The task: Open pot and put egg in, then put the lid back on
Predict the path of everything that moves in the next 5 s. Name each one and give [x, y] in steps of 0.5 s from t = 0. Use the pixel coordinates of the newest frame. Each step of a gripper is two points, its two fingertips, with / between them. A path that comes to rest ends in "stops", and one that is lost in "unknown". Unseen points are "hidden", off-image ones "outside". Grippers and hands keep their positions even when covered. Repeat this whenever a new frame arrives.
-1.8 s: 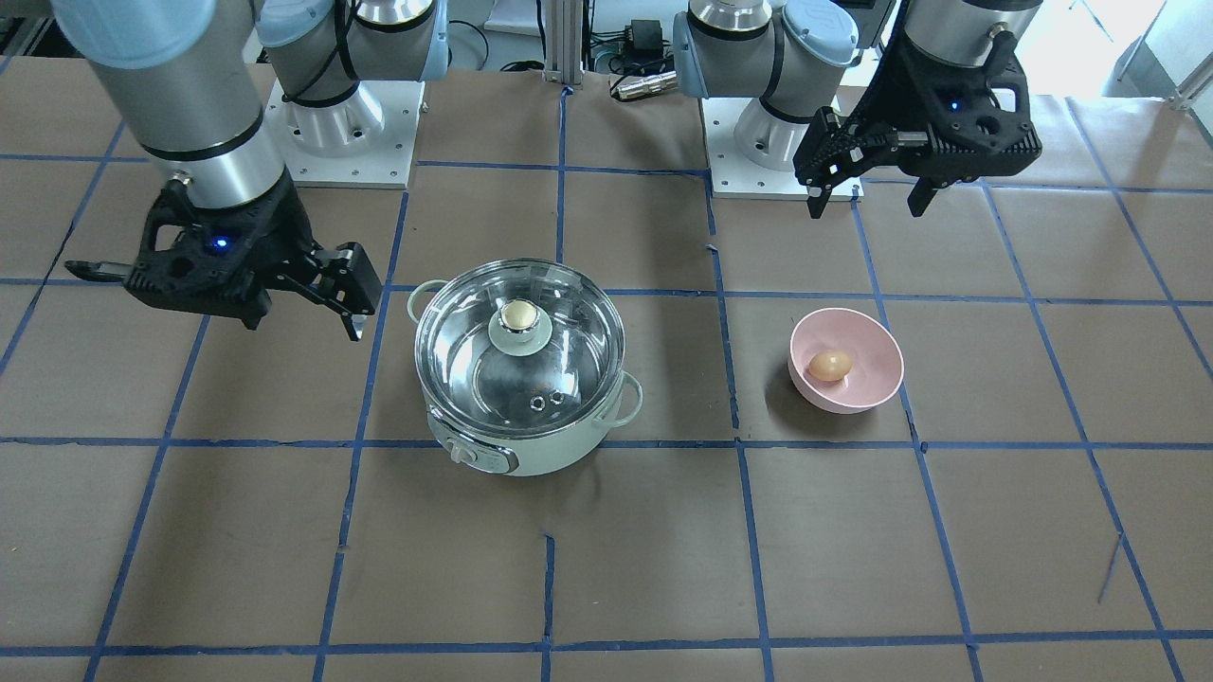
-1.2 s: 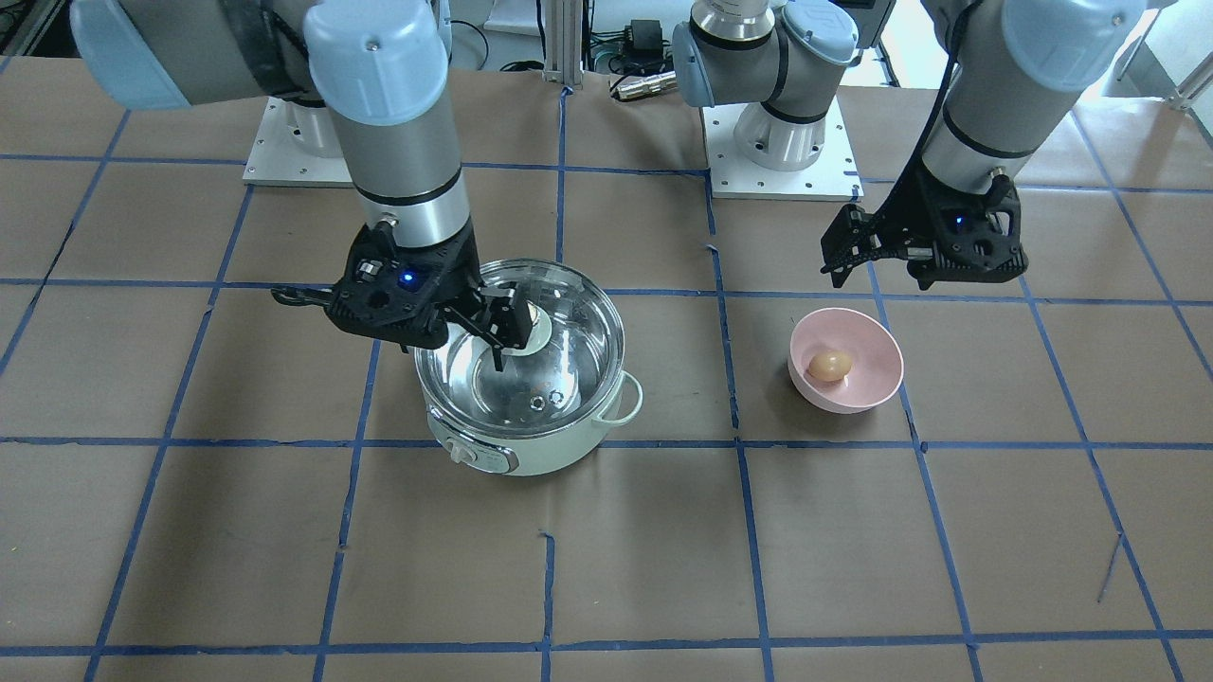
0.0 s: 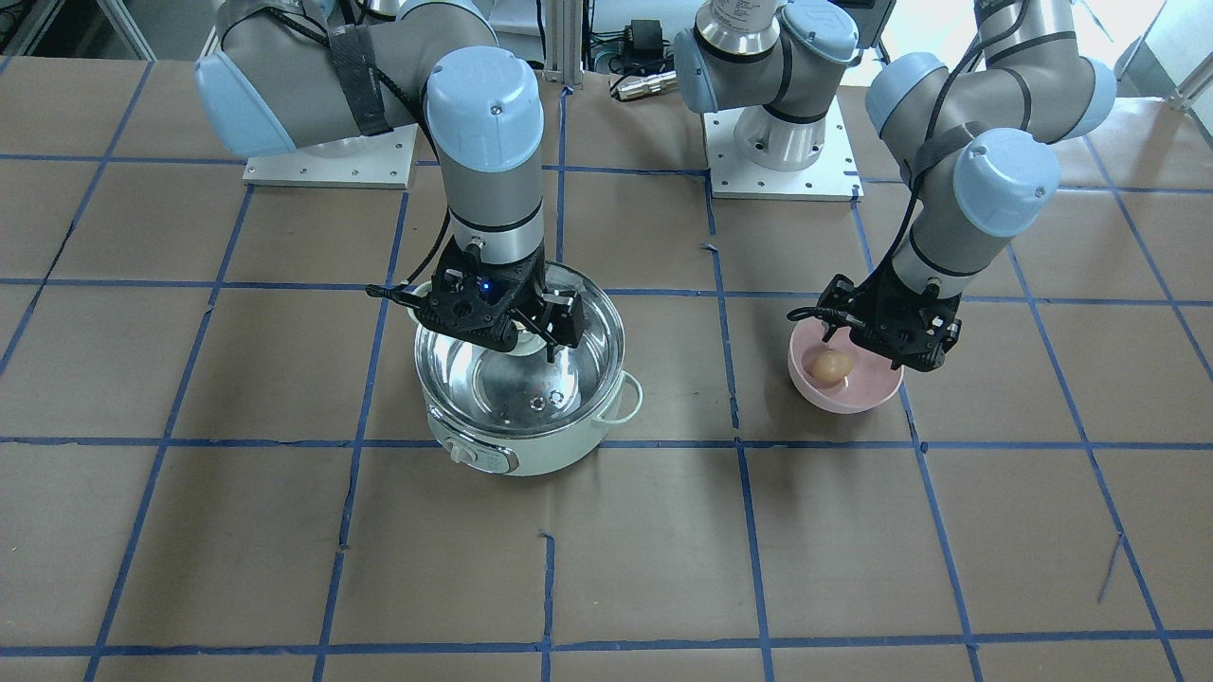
glass pot lid with knob: [519, 345] [519, 345] [519, 345] [520, 346] [522, 349] [507, 348] [480, 344] [454, 340] [379, 345] [298, 351] [264, 353]
robot's left gripper: [890, 363]/[826, 338] [879, 365]/[826, 331] [869, 370]/[820, 333] [861, 375]/[815, 335] [858, 384]/[819, 338] [858, 397]/[822, 348] stops
robot's right gripper: [547, 360]/[473, 337] [543, 355]/[472, 331] [545, 355]/[474, 330] [553, 351]/[484, 325] [546, 350]/[497, 332] [538, 350]/[500, 336] [524, 350]/[484, 336] [466, 346]/[424, 331] [385, 356]/[338, 344] [293, 355]/[243, 344] [268, 354]/[217, 343]

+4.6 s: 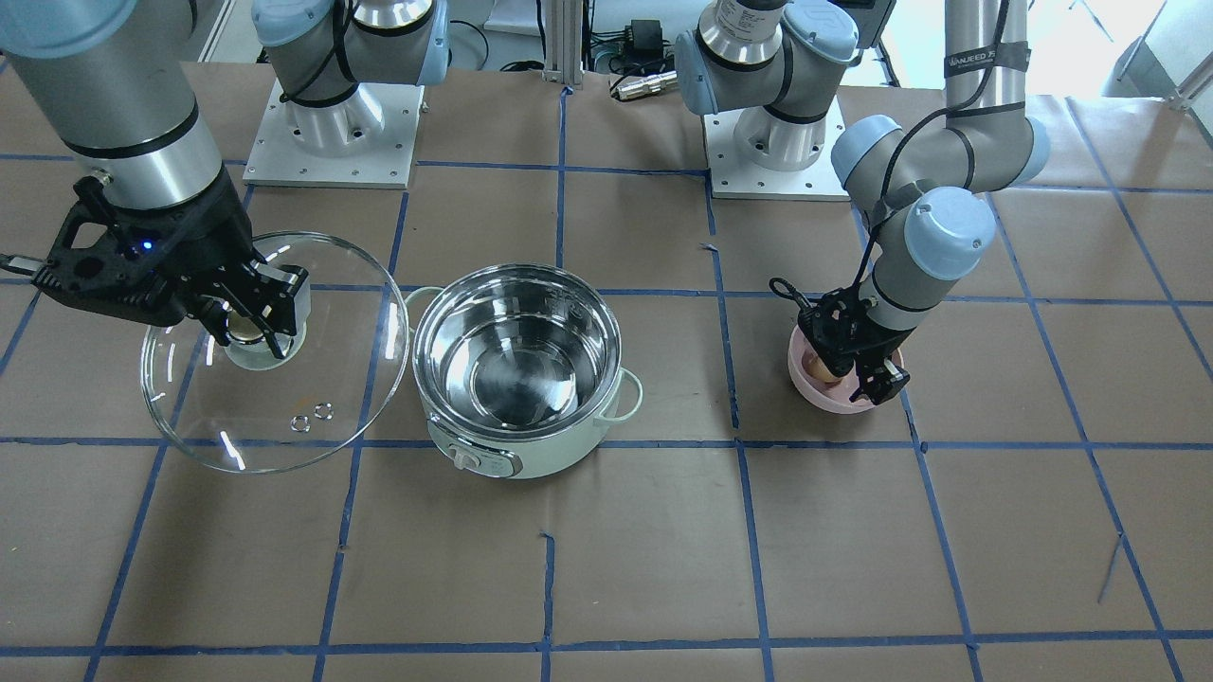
glass pot lid with knob: [275, 352] [259, 353] [244, 354] [243, 353] [241, 353] [239, 351] [238, 352] stops
brown egg: [828, 366] [829, 371] [830, 375] [832, 375] [833, 375] [828, 369] [800, 364] [772, 359] [667, 360] [552, 362] [533, 381]
robot's left gripper: [852, 397]/[818, 349] [851, 396]/[819, 351] [845, 390]/[823, 360] [842, 387]/[825, 362] [845, 387]/[827, 362] [862, 378]/[839, 353] [880, 371]/[849, 348] [791, 366]/[754, 346] [627, 360]/[588, 346] [555, 367]/[518, 355] [538, 389]/[502, 379]
robot's right gripper: [281, 354]/[231, 343] [266, 354]/[215, 343] [250, 355]/[197, 344] [242, 356]/[189, 345] [243, 355]/[191, 344] [244, 349]/[191, 338] [246, 349]/[194, 338] [242, 351]/[189, 340] [238, 354]/[185, 343] stops

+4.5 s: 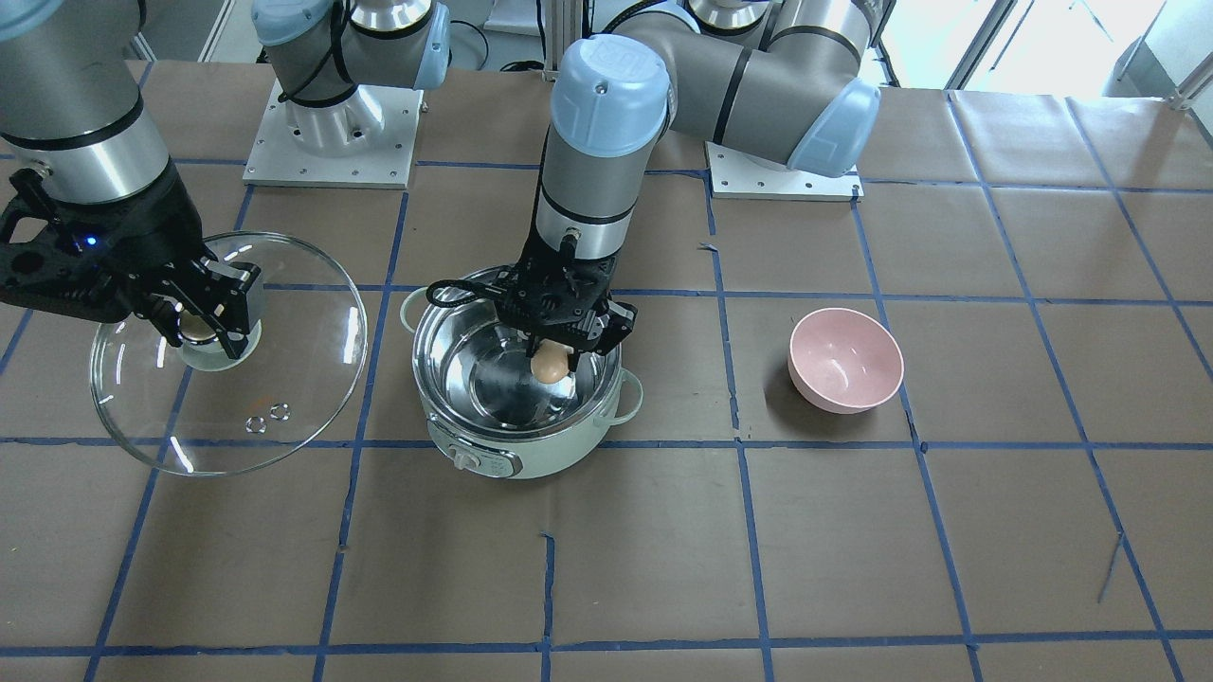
glass pot lid with knob: [229, 354] [229, 354] [229, 354] [235, 354] [242, 353] [257, 354] [366, 374] [460, 387] [480, 371] [499, 355] [516, 340]
brown egg: [550, 362] [532, 382] [515, 402] [513, 410] [514, 415] stops
robot's left gripper: [555, 367]/[518, 356] [538, 390]/[502, 380] [531, 408]/[495, 398] [544, 409]/[485, 393] [628, 389]/[557, 376] [763, 301]/[684, 295] [898, 234]/[811, 225] [889, 218]/[802, 207] [897, 223]/[804, 211] [905, 218]/[810, 207] [906, 216]/[812, 205]
robot's right gripper: [232, 353]/[180, 343] [232, 352]/[179, 342] [233, 352]/[180, 342] [234, 352]/[181, 342] [235, 352]/[182, 342] [276, 350]/[224, 339] [403, 371]/[354, 362] [488, 393]/[440, 385] [526, 389]/[481, 379] [529, 359]/[487, 347] [529, 342]/[488, 331]

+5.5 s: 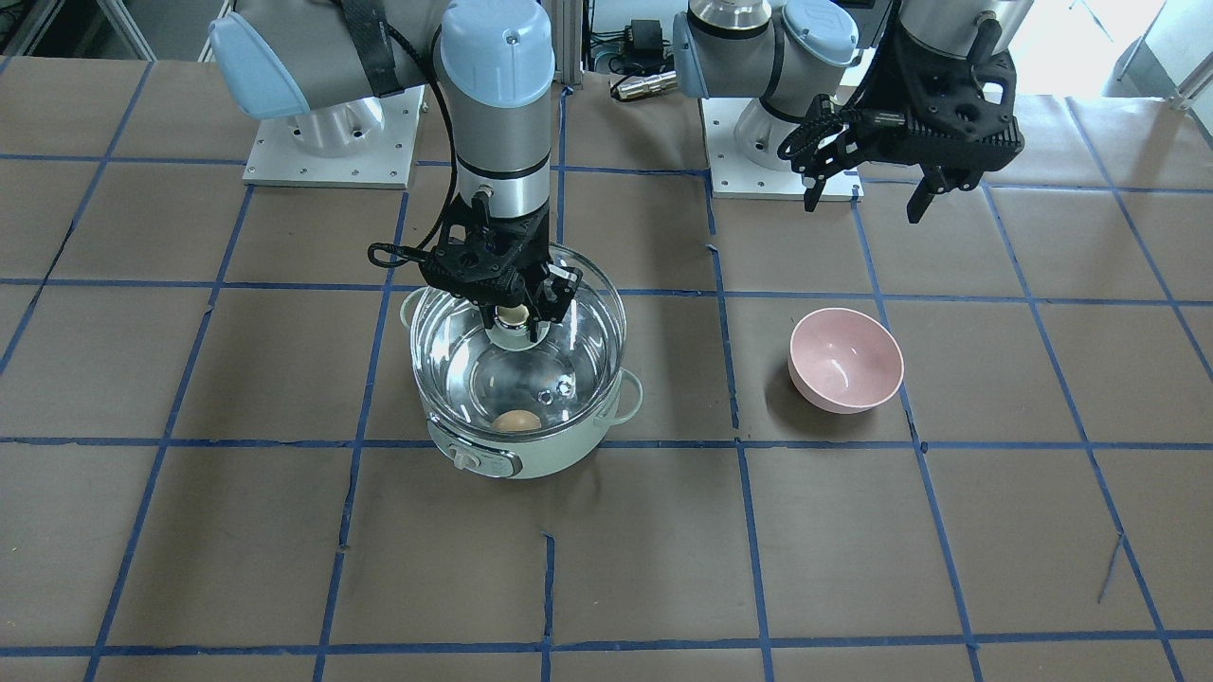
robot's right gripper: [530, 341]/[490, 329] [530, 340]/[489, 328] [533, 341]/[492, 330] [531, 343]/[491, 331] [533, 344]/[488, 331] [533, 347]/[477, 331] [498, 363]/[434, 344] [369, 366]/[276, 346] [307, 346]/[209, 328] [327, 321]/[232, 308] [343, 296]/[251, 284]

